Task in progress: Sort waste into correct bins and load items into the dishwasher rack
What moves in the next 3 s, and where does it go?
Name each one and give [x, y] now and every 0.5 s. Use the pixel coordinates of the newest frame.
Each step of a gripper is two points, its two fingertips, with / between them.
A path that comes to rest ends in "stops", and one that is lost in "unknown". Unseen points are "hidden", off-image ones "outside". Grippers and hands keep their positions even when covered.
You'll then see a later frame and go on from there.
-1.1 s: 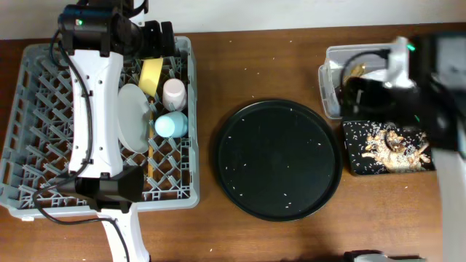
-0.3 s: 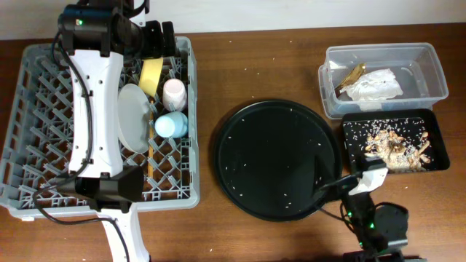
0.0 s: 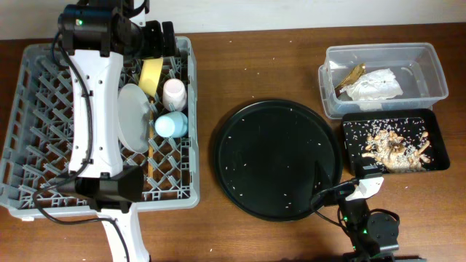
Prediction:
robot's left gripper: [132, 51]/[172, 44] [131, 62]/[171, 56] [110, 97]/[152, 97] [108, 162]/[151, 162] [111, 167]/[153, 168] [111, 167]/[153, 168] unknown

